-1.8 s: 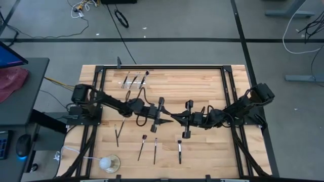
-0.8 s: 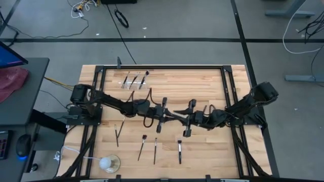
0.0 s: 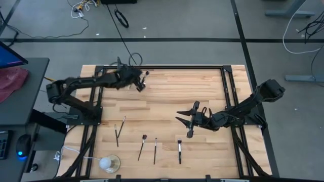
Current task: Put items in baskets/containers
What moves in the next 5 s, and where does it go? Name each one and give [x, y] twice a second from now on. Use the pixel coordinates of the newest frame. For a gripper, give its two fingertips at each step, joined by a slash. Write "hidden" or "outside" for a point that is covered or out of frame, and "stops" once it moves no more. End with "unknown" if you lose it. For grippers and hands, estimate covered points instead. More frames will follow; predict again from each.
thick black makeup brush: [180, 152] [180, 152] [180, 152] [180, 152] [180, 152] [180, 152] [181, 150] [184, 144] [175, 126] [167, 111] [166, 107]
robot's left gripper: [140, 76]/[140, 76] [135, 78]/[136, 78] [135, 77]/[136, 79] [136, 69]/[140, 73] [154, 93]/[155, 97] [160, 111]/[161, 115] [161, 120]/[162, 125] [157, 118]/[159, 123] [158, 111]/[158, 116] [162, 109]/[162, 114] [168, 105]/[167, 112]
robot's right gripper: [176, 117]/[177, 112] [176, 117]/[177, 112] [175, 115]/[176, 110] [175, 116]/[176, 111] [177, 133]/[179, 126] [179, 148]/[181, 140] [181, 144]/[182, 137] [182, 137]/[183, 135] [172, 120]/[172, 119] [164, 111]/[164, 110] [164, 104]/[164, 103]

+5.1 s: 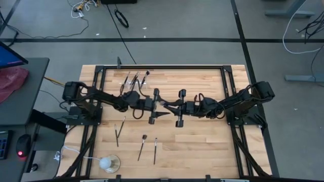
thick black makeup brush: [166, 107] [166, 109] [161, 102] [142, 89] [123, 76] [123, 79] [123, 80] stops
robot's left gripper: [172, 104]/[170, 113] [172, 109]/[172, 112] [169, 102]/[169, 104] [136, 78]/[137, 79] [125, 74]/[127, 75] [125, 79]/[126, 80] [124, 79]/[127, 81] [125, 75]/[128, 77] [138, 100]/[138, 101] [135, 117]/[135, 118] [135, 109]/[136, 114]
robot's right gripper: [164, 105]/[164, 104] [164, 108]/[164, 107] [165, 109]/[166, 103] [169, 111]/[169, 104] [169, 112]/[169, 105] stops

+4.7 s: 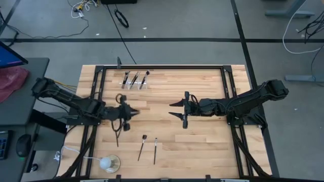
thin brush with silver ferrule: [121, 127] hidden hidden hidden [123, 122] [128, 117] [128, 118] [129, 118] [129, 118] [133, 122] [147, 116]
thin brush with silver ferrule: [116, 135] [116, 135] [115, 135] [108, 135] [101, 135] [104, 136] [110, 138] [114, 139] [118, 141] [123, 144] [127, 146]
robot's left gripper: [140, 112]/[140, 113] [131, 114]/[133, 120] [121, 119]/[124, 124] [123, 122]/[126, 125] [127, 118]/[128, 118] [132, 115]/[132, 115] [132, 116]/[134, 119] [128, 116]/[129, 120] [128, 117]/[128, 117] [135, 122]/[135, 122] [151, 115]/[151, 115]
robot's right gripper: [169, 112]/[170, 105] [170, 114]/[170, 108] [170, 115]/[170, 108] [170, 115]/[170, 108] [170, 115]/[170, 108] [170, 115]/[170, 108] [170, 115]/[170, 108] [170, 114]/[170, 108] [170, 114]/[170, 108] [170, 115]/[170, 109] [162, 122]/[162, 116]

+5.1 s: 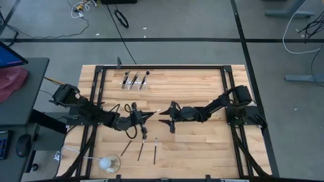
thin brush with silver ferrule: [150, 114] [153, 114] [156, 114] [158, 114] [158, 114] [154, 110] [143, 101] [139, 91] [137, 82] [136, 76] [136, 78]
thin brush with silver ferrule: [128, 147] [132, 150] [135, 152] stops
robot's left gripper: [153, 114]/[153, 114] [155, 114]/[155, 114] [155, 115]/[156, 117] [156, 113]/[157, 118] [157, 113]/[158, 115] [158, 115]/[158, 115] [151, 103]/[151, 104] [141, 78]/[142, 79] [138, 73]/[138, 73] [137, 75]/[138, 75] [136, 77]/[137, 78]
robot's right gripper: [159, 121]/[159, 115] [157, 116]/[157, 111] [157, 114]/[157, 114] [159, 114]/[159, 114] [158, 114]/[158, 114] [158, 115]/[158, 114] [164, 115]/[164, 110] stops

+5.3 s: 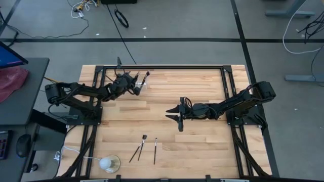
thin brush with silver ferrule: [136, 152] [136, 152] [136, 152] [136, 152] [136, 152] [135, 151] [132, 149] [129, 146] [129, 146] hidden hidden
robot's left gripper: [137, 79]/[138, 79] [136, 79]/[137, 80] [143, 78]/[145, 81] [145, 121]/[145, 126] [140, 137]/[141, 146] [138, 141]/[140, 149] [134, 138]/[136, 144] [133, 136]/[134, 138] [135, 134]/[135, 135] [140, 124]/[140, 124] [138, 130]/[139, 134]

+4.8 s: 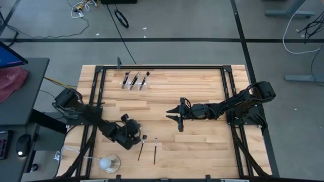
thin brush with silver ferrule: hidden [137, 137] [137, 137] [136, 132] [135, 125] [143, 122] [150, 120] [152, 119] [155, 117] [155, 118] [142, 105]
robot's left gripper: [140, 125]/[141, 126] [134, 132]/[137, 138] [135, 131]/[137, 134] [136, 130]/[136, 130] [137, 125]/[137, 125] [148, 122]/[148, 123] [152, 120]/[152, 120] [152, 119]/[152, 120] [154, 114]/[155, 122] [157, 118]/[157, 119] [148, 106]/[148, 106]
robot's right gripper: [166, 116]/[167, 112] [166, 116]/[167, 112] [166, 116]/[167, 112] [166, 116]/[166, 112] [166, 119]/[166, 115] [160, 121]/[160, 117] [156, 121]/[154, 115] [155, 119]/[155, 118] [155, 117]/[155, 117] [155, 117]/[155, 117] [159, 118]/[159, 113]

